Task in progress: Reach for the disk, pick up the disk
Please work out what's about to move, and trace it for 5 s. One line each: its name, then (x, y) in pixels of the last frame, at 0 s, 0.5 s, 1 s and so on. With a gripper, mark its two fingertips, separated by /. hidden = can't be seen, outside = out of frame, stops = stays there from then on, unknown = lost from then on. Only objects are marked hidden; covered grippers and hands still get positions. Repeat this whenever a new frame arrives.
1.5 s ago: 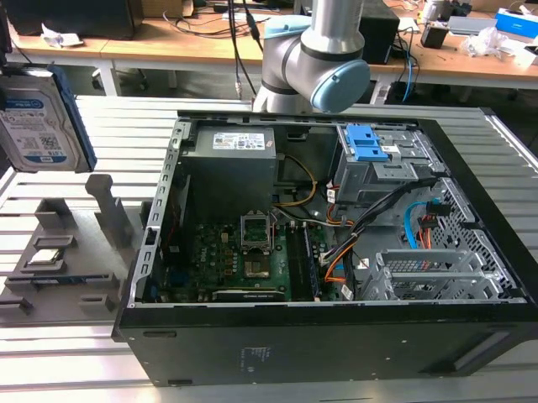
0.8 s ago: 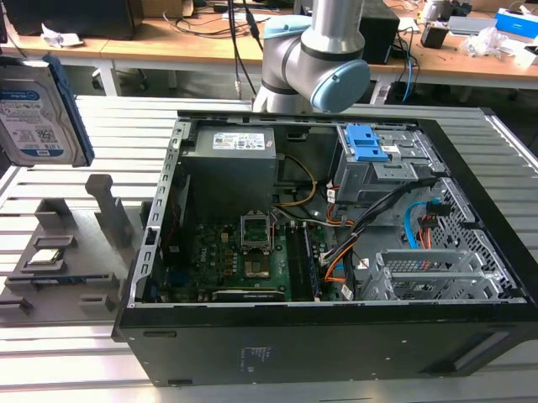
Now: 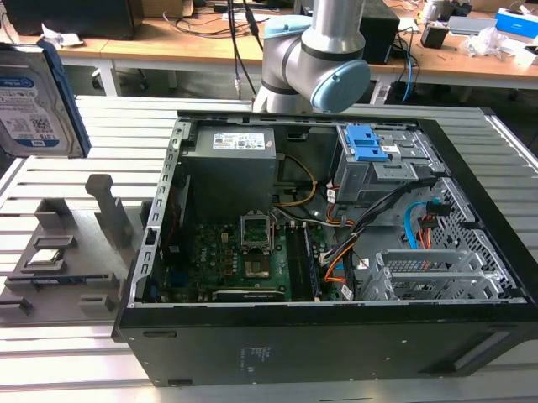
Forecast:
hard disk in blue caddy: (32, 101) (27, 89) (22, 78) (19, 72) (20, 70) (26, 70) (43, 70) (61, 70) (81, 71) (94, 71) (110, 71)
gripper: outside outside outside outside outside outside outside (16, 40)/(5, 50) (41, 40)/(31, 50) (60, 41)/(51, 51) (75, 41)/(67, 51)

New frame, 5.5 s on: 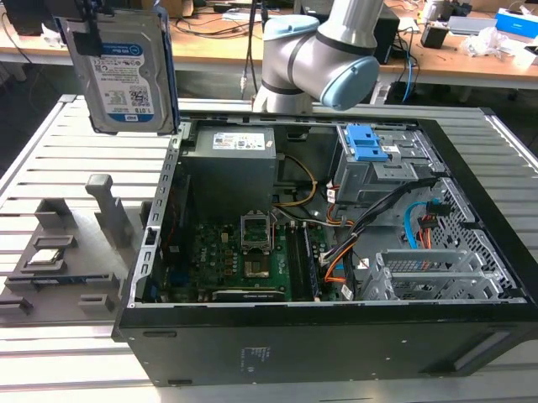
hard disk in blue caddy: (128, 71) (144, 71) (162, 72) (181, 72) (198, 72) (216, 72) (236, 72) (249, 71) (259, 70) (269, 69) (280, 68)
gripper: (96, 42)/(89, 52) (115, 42)/(109, 52) (133, 43)/(127, 53) (150, 43)/(146, 53) (169, 44)/(166, 54) (189, 44)/(186, 54) (209, 45)/(208, 54) (228, 45)/(228, 54) (244, 45)/(244, 54) (256, 45)/(257, 55) (257, 40)/(257, 51)

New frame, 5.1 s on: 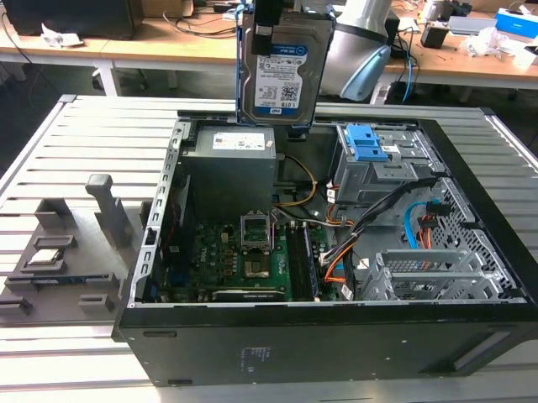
hard disk in blue caddy: (282, 68) (290, 68) (298, 68) (303, 68) (304, 71) (306, 75) (308, 81) (309, 87) (311, 93) (314, 101) (316, 110)
gripper: (257, 41)/(258, 51) (270, 41)/(270, 52) (280, 41)/(281, 51) (280, 41)/(282, 51) (281, 43)/(282, 53) (282, 48)/(283, 59) (283, 53)/(284, 64) (284, 58)/(285, 70) (285, 63)/(286, 76) (286, 71)/(287, 84) (287, 78)/(289, 92)

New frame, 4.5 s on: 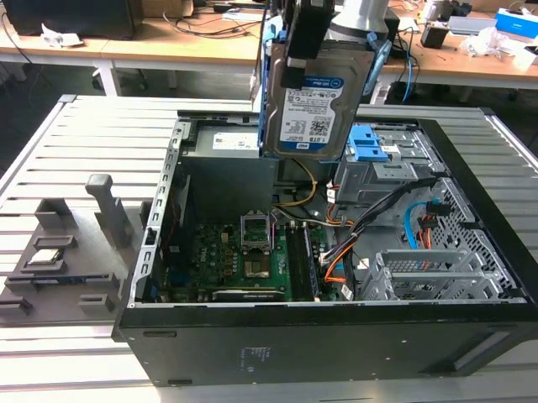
hard disk in blue caddy: (314, 101) (316, 110) (319, 120) (322, 130) (325, 140) (328, 149) (334, 171) (345, 184) (363, 184) (380, 185) (398, 185)
gripper: (286, 71)/(287, 84) (287, 78)/(289, 92) (289, 86)/(291, 101) (291, 96)/(293, 113) (292, 106)/(295, 123) (295, 116)/(297, 135) (298, 138)/(301, 159) (300, 149)/(304, 172) (313, 150)/(317, 173) (331, 150)/(336, 173) (353, 150)/(360, 173)

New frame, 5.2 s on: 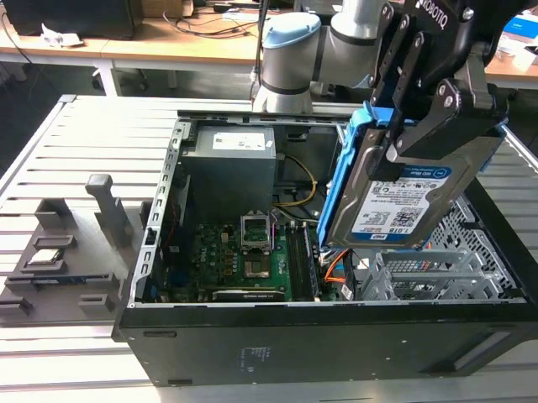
hard disk in blue caddy: (405, 186) (421, 186) (436, 187) (452, 187) (466, 187) (479, 188) (492, 188) (505, 188) (517, 188) (504, 190) (497, 193)
gripper: (364, 150)/(372, 173) (383, 151)/(392, 174) (398, 151)/(408, 174) (415, 152)/(425, 174) (433, 152)/(445, 175) (451, 153)/(464, 175) (463, 153)/(477, 175) (477, 154)/(492, 176) (488, 154)/(504, 176) (480, 155)/(496, 177) (467, 157)/(481, 179)

